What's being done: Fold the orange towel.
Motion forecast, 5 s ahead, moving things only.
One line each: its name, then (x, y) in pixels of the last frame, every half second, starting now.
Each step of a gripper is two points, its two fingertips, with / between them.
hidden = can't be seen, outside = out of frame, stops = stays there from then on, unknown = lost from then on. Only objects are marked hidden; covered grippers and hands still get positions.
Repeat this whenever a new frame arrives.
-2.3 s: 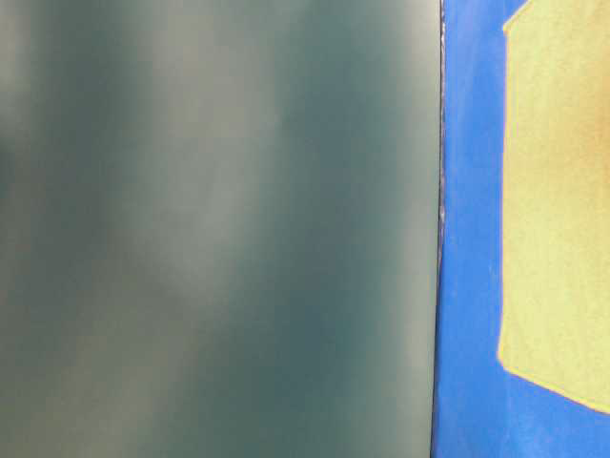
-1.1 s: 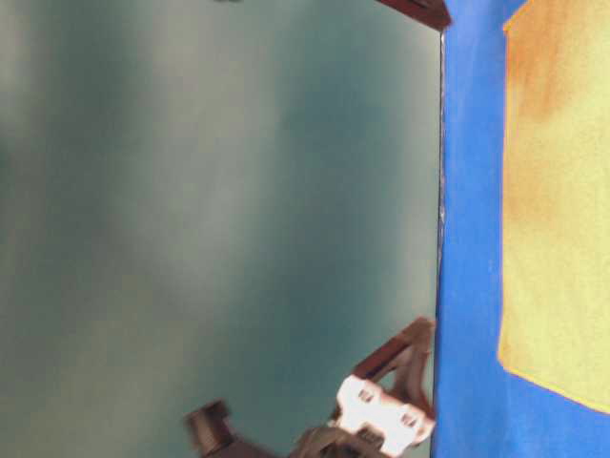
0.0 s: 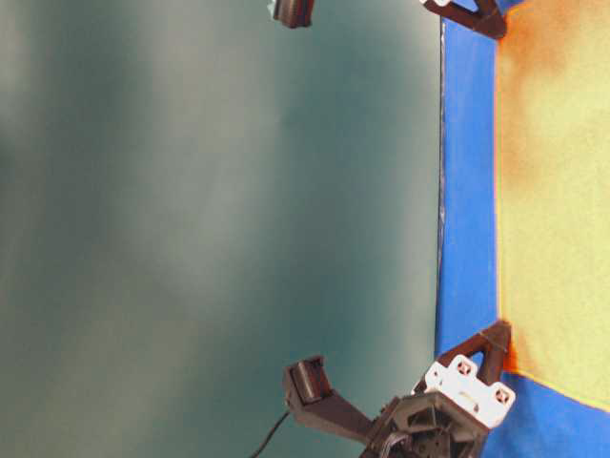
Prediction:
orange towel: (564, 196) (546, 193) (565, 190) (585, 190) (596, 191) (597, 191) (597, 191) (597, 191) (597, 191) (596, 191) (584, 192)
left gripper: (503, 323)/(509, 326) (453, 316)/(459, 320) (508, 335)/(516, 341) (570, 368)/(575, 375) (608, 405)/(608, 417) (608, 403)/(608, 416) (592, 375)/(601, 396) (525, 342)/(572, 355) (571, 357)/(608, 364) (596, 363)/(608, 366) (571, 360)/(579, 365)
right gripper: (498, 38)/(505, 33) (466, 31)/(472, 26) outside outside outside outside outside outside outside outside outside

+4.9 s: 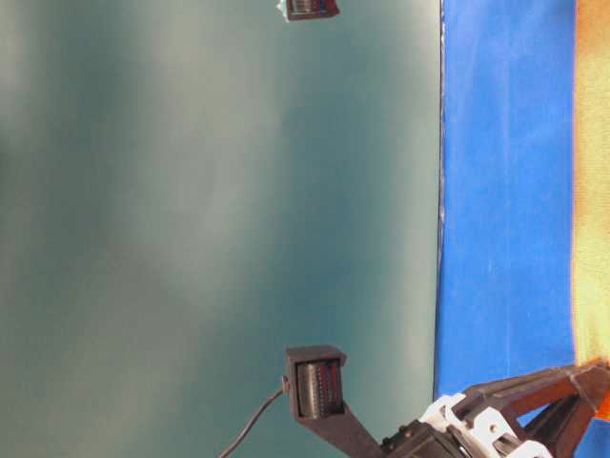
orange towel: (594, 191) (532, 200) (477, 196) (466, 169) (458, 115) (452, 52) (465, 35) (509, 89) (553, 143) (556, 154) (560, 165)
left gripper: (600, 363)/(608, 367) (422, 347)/(429, 353) (347, 342)/(354, 350) (342, 262)/(350, 272) (362, 154)/(370, 163) (392, 58)/(400, 63) (442, 30)/(449, 34) (524, 108)/(529, 114) (606, 185)/(608, 193) (522, 223)/(531, 235) (438, 261)/(453, 278)
right gripper: outside outside outside (350, 41)/(356, 35) outside outside outside outside (407, 212)/(415, 207) (385, 174)/(398, 170) (363, 136)/(382, 133)

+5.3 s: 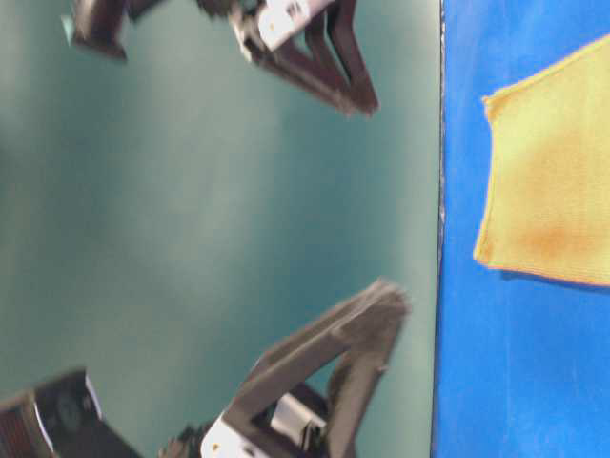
orange towel: (562, 172) (562, 172) (562, 172) (562, 172) (562, 172) (562, 172) (562, 172) (539, 167) (539, 164) (568, 162) (586, 158)
left gripper: (389, 283)/(407, 302) (325, 376)/(339, 397) (327, 374)/(342, 395) (356, 292)/(368, 300) (420, 235)/(428, 240) (457, 235)/(463, 240) (492, 236)/(498, 240) (430, 227)/(438, 232) (438, 228)/(446, 234) (535, 237)/(545, 245) (598, 250)/(606, 260)
right gripper: (350, 114)/(373, 112) (337, 29)/(350, 19) (341, 19)/(351, 13) (374, 59)/(385, 52) (443, 100)/(449, 95) (470, 108)/(476, 103) (497, 115)/(502, 111) (440, 106)/(447, 100) (440, 89)/(447, 84) (531, 48)/(540, 42) (594, 21)/(600, 14)

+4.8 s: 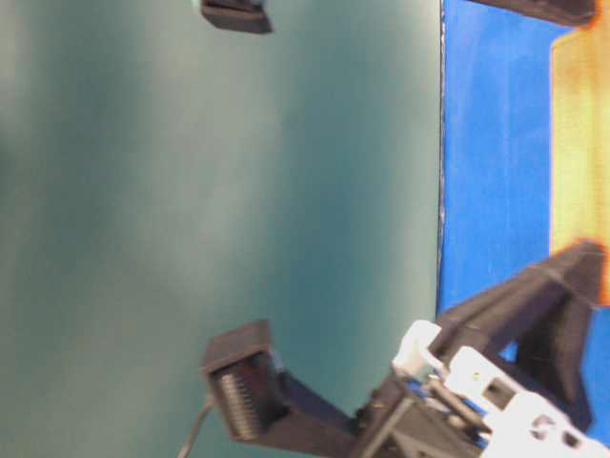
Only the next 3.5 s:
left gripper: (591, 242)/(603, 251) (608, 261)/(608, 273) (608, 250)/(608, 286) (383, 343)/(408, 383) outside outside outside outside
right gripper: (584, 24)/(594, 17) (607, 16)/(608, 11) (607, 9)/(608, 2) outside outside outside outside outside

